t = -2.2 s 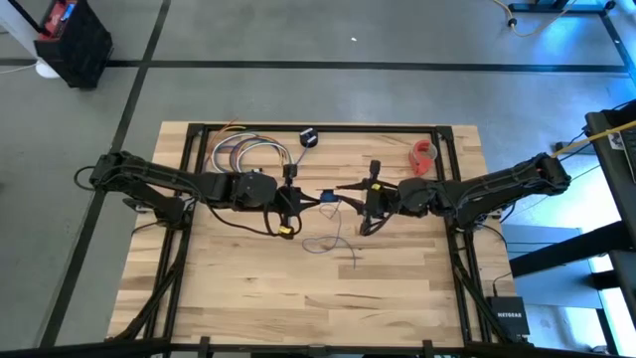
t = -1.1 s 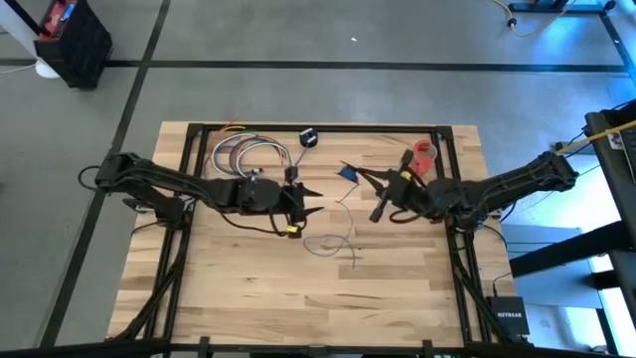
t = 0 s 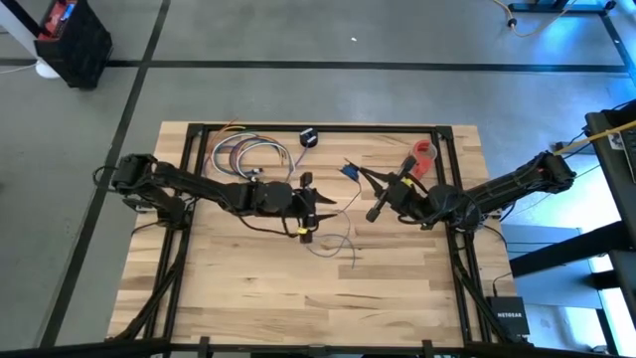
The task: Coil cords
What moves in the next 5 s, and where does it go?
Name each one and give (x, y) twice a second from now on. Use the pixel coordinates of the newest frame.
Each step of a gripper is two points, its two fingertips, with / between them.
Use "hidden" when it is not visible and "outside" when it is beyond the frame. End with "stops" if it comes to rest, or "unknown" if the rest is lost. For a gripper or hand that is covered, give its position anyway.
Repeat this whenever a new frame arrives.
blue wire spool: (350, 171) (348, 175) (344, 184) (342, 190) (340, 193) (336, 193) (329, 184) (322, 175) stops
thin blue wire: (340, 232) (339, 232) (336, 232) (331, 230) (328, 225) (325, 221) (328, 224) (330, 227) stops
robot's left gripper: (337, 205)/(337, 216) (339, 209)/(339, 209) (335, 191)/(335, 191) (338, 206)/(338, 206) (324, 186)/(324, 187) (311, 178)/(312, 178) (329, 187)/(329, 188) (337, 198)/(337, 199) (328, 206)/(328, 209) (316, 198)/(317, 208) (316, 203)/(316, 212)
robot's right gripper: (360, 169)/(360, 169) (359, 171)/(359, 171) (353, 182)/(353, 182) (351, 188)/(351, 188) (347, 192)/(348, 191) (345, 187)/(345, 187) (331, 177)/(331, 177) (331, 171)/(331, 171) stops

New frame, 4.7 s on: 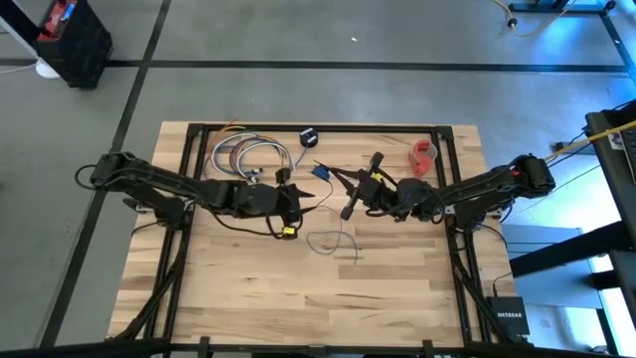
blue wire spool: (321, 172) (321, 173) (319, 177) (320, 180) (321, 182) (321, 181) (320, 179) (320, 177) (321, 178) (325, 182) (327, 185)
robot's left gripper: (315, 197)/(316, 207) (316, 200)/(317, 209) (323, 200)/(323, 200) (307, 180)/(307, 181) (296, 172)/(296, 172) (318, 178)/(318, 179) (324, 192)/(324, 193) (317, 189)/(317, 190) (321, 188)/(321, 189) (340, 202)/(340, 202) (339, 204)/(339, 204)
robot's right gripper: (330, 169)/(331, 168) (330, 169)/(331, 169) (328, 173)/(329, 172) (331, 183)/(331, 182) (330, 182)/(331, 182) (328, 173)/(328, 173) stops

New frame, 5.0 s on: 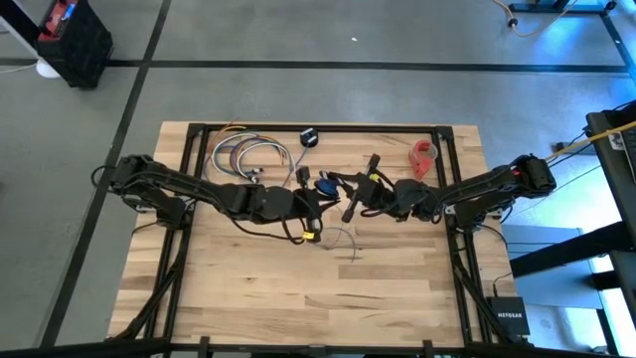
blue wire spool: (327, 185) (333, 179) (332, 184) (329, 192) (327, 201) stops
robot's left gripper: (339, 204)/(339, 204) (336, 201)/(336, 202) (325, 200)/(325, 210) (310, 202)/(311, 212) (308, 203)/(309, 215) (314, 201)/(315, 213) (319, 206)/(319, 209) stops
robot's right gripper: (330, 172)/(330, 172) (332, 172)/(332, 172) (330, 176)/(330, 176) (327, 183)/(327, 183) (325, 191)/(325, 191) (325, 192)/(325, 192) (324, 194)/(324, 193) (325, 194)/(326, 189) (342, 194)/(343, 185) (345, 202)/(345, 193) (338, 204)/(338, 195)

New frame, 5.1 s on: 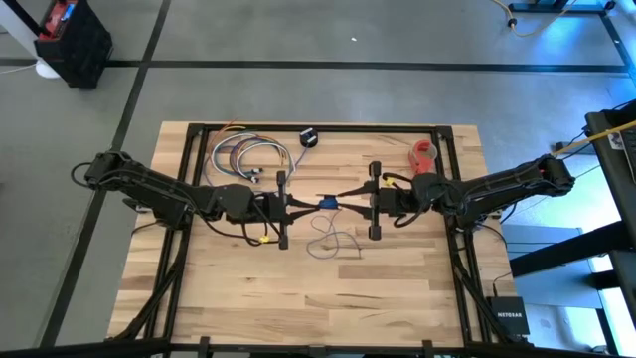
blue wire spool: (329, 202) (329, 203) (335, 193) (341, 182) (344, 179) (343, 180) (341, 191) (335, 174) (330, 177) (337, 177) (340, 179)
thin blue wire: (331, 237) (330, 237) (334, 234) (337, 232) (337, 231) (334, 232) (320, 214) (322, 219) (333, 225) (335, 226) (341, 216)
robot's left gripper: (319, 208)/(319, 208) (319, 208)/(319, 209) (313, 197)/(314, 208) (336, 205)/(337, 215) (339, 211)/(340, 221) (331, 203)/(331, 203) (305, 176)/(305, 176) (315, 185)/(315, 185) (345, 200)/(345, 200) stops
robot's right gripper: (338, 204)/(338, 195) (336, 199)/(336, 198) (343, 186)/(343, 186) (354, 175)/(354, 175) (354, 175)/(354, 175) (353, 178)/(354, 178) (350, 186)/(350, 186) (344, 170)/(344, 170) (339, 173)/(339, 173) (345, 172)/(345, 172) (352, 174)/(352, 173)

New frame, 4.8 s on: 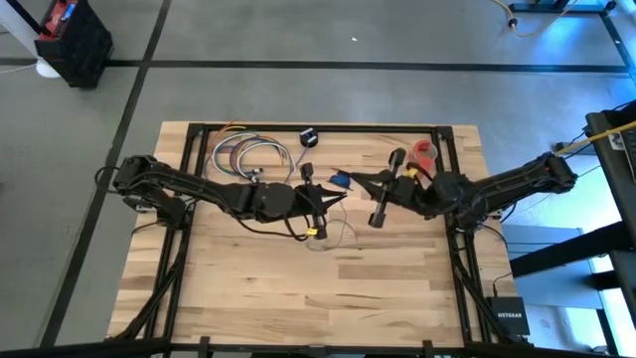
blue wire spool: (340, 179) (340, 179) (341, 178) (341, 178) (341, 180) (343, 186) (345, 192) (338, 192) (327, 185) (321, 174) (319, 178)
thin blue wire: (338, 225) (345, 203) (350, 205) (353, 206) (351, 206) (335, 205) (319, 203) (316, 204) (321, 207) (327, 210) (331, 209)
robot's left gripper: (346, 197)/(346, 197) (345, 195)/(346, 201) (345, 198)/(345, 199) (347, 209)/(347, 220) (353, 209)/(353, 212) (334, 188)/(334, 188) (297, 177)/(297, 177) (300, 175)/(300, 175) (315, 179)/(315, 179) (329, 191)/(330, 192) (338, 190)/(338, 191)
robot's right gripper: (353, 174)/(353, 174) (352, 173)/(352, 172) (353, 173)/(353, 172) (352, 173)/(352, 173) (352, 174)/(352, 173) (354, 186)/(354, 185) (356, 190)/(356, 189) (352, 189)/(352, 189) (334, 180)/(334, 180) (328, 168)/(329, 168) (325, 170)/(325, 170)

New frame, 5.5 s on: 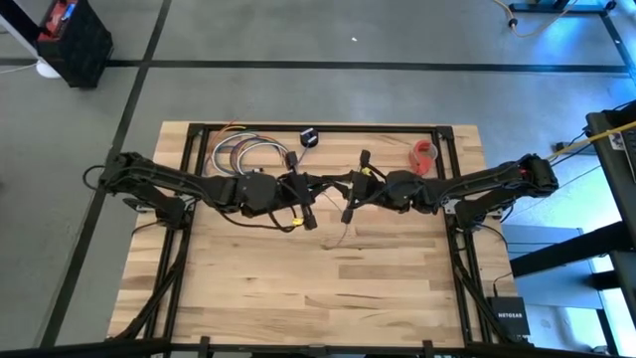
blue wire spool: (318, 182) (317, 177) (318, 170) (323, 166) (329, 163) (343, 155) (347, 159) (344, 167) (341, 175) (338, 182) (338, 184)
thin blue wire: (336, 209) (337, 212) (334, 200) (336, 198) (340, 200) (355, 203) (353, 209) (346, 213) (343, 215) (343, 219) (346, 221)
robot's left gripper: (334, 180)/(334, 181) (334, 191)/(334, 192) (334, 187)/(337, 199) (337, 198)/(339, 211) (330, 203)/(331, 214) (305, 209)/(306, 219) (334, 217)/(334, 229) (350, 209)/(350, 222) (339, 216)/(339, 228) (342, 208)/(343, 221) (345, 210)/(346, 220)
robot's right gripper: (322, 178)/(322, 178) (325, 172)/(325, 172) (327, 168)/(327, 168) (330, 163)/(330, 162) (337, 161)/(337, 161) (354, 150)/(354, 150) (358, 153)/(358, 153) (353, 162)/(353, 162) (351, 171)/(351, 171) (348, 177)/(348, 177) (348, 178)/(348, 178)

